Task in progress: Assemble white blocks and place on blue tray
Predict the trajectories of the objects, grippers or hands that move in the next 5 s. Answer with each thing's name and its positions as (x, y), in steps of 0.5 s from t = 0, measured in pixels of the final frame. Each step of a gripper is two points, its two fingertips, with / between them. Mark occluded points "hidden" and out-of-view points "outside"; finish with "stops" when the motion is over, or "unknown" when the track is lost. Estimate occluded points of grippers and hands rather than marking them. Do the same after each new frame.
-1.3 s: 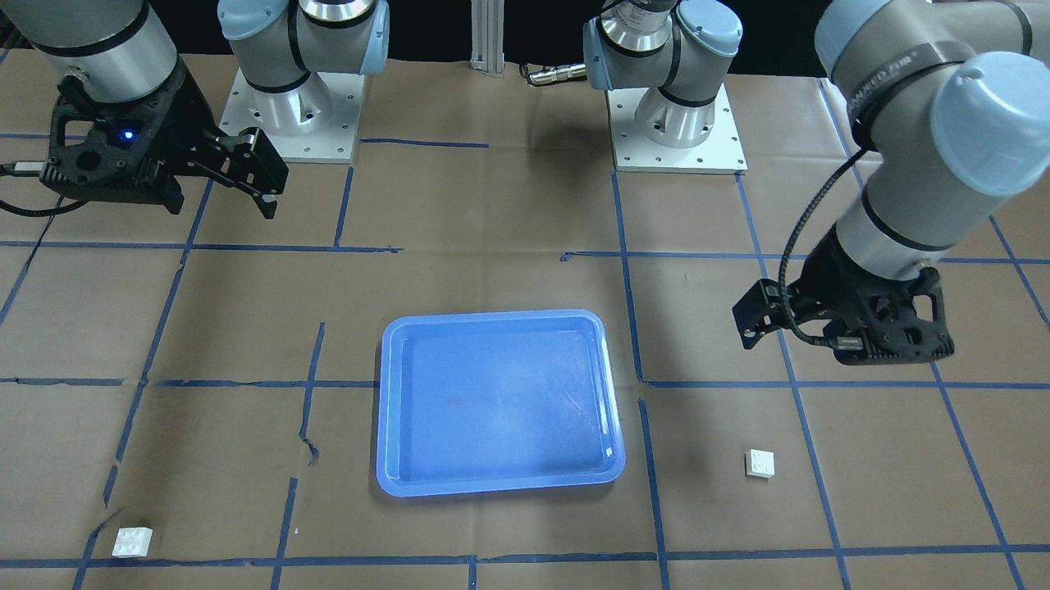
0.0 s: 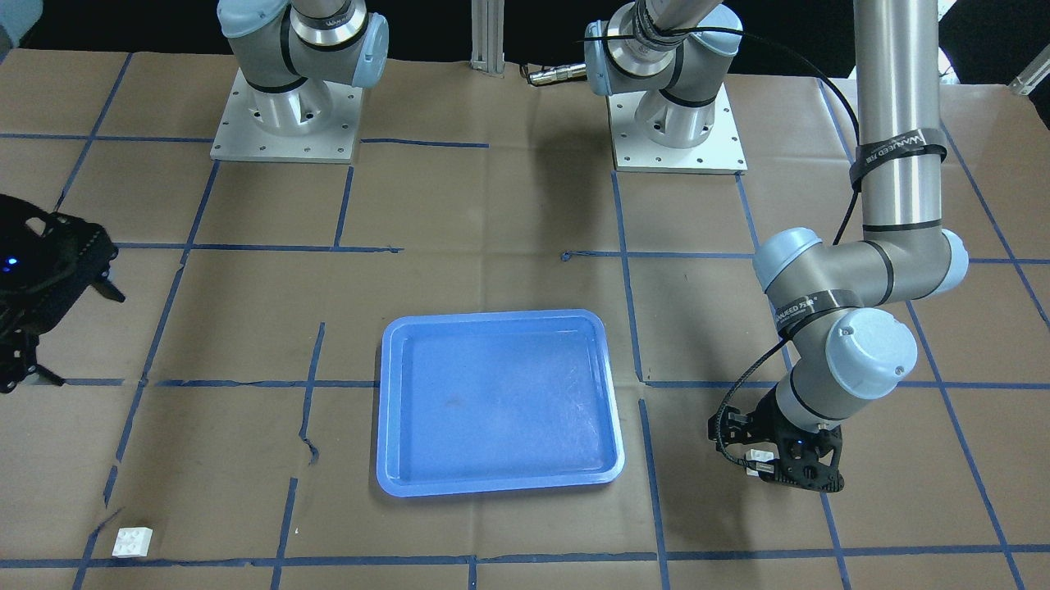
small white block: (760, 464) (756, 465) (753, 466) (735, 470) (618, 434) (534, 405) (517, 390) (505, 380) stops
small white block: (133, 542) (133, 542) (133, 542) (133, 542) (133, 542) (132, 543) (131, 544) (125, 545) (139, 534) (208, 493) (277, 453)
robot's left gripper: (778, 456)/(719, 446) (772, 459)/(718, 449) (756, 459)/(732, 455) (744, 464)/(720, 459) (619, 443)/(597, 431) (534, 408)/(524, 388) (510, 390)/(509, 370) (510, 390)/(510, 370) (511, 399)/(511, 363) (533, 399)/(528, 353) (575, 326)/(565, 275)
robot's right gripper: (130, 297)/(71, 371) (59, 397)/(12, 486) (89, 454)/(61, 538) (125, 483)/(109, 558) (137, 499)/(122, 571) (137, 510)/(119, 580) (137, 517)/(123, 575) (131, 536)/(123, 565) (109, 523)/(99, 553) (136, 473)/(129, 504) (253, 432)/(250, 462)

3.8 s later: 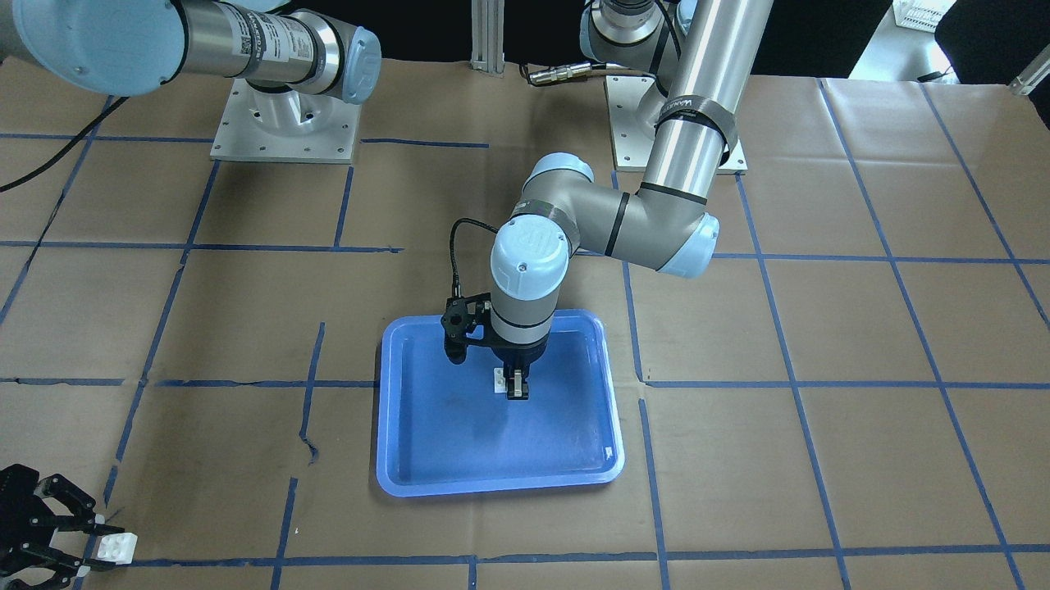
small white block: (116, 547) (185, 507) (254, 466) (319, 433) (374, 416) (429, 398) (468, 386) (474, 383) (481, 380) stops
robot's left gripper: (511, 393)/(510, 368) (521, 405)/(519, 358) (560, 359)/(552, 311) (604, 272)/(582, 216) (669, 258)/(608, 215) (691, 246)/(611, 244) (708, 250)/(627, 252) (737, 253)/(656, 253) (727, 251)/(647, 249) (725, 243)/(646, 241) (725, 240)/(646, 236)
robot's right gripper: (114, 535)/(105, 564) (117, 487)/(108, 518) (209, 442)/(205, 472) (345, 426)/(343, 455) (447, 411)/(445, 436) (466, 381)/(463, 403) (473, 376)/(469, 397) (483, 371)/(481, 392) stops

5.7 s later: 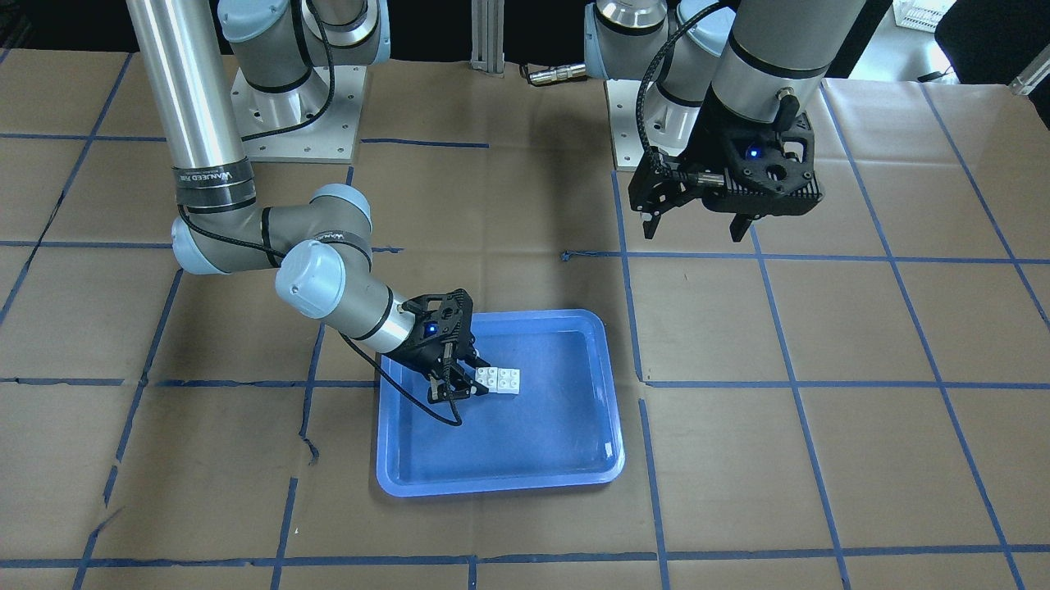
robot's right gripper: (488, 370)/(486, 390) (488, 370)/(486, 391) (488, 370)/(486, 391) (488, 369)/(486, 392) (488, 368)/(486, 393) (483, 361)/(476, 409) (437, 362)/(416, 419) (362, 331)/(319, 391) (285, 293)/(206, 328) (265, 226)/(176, 227) (276, 206)/(191, 204)

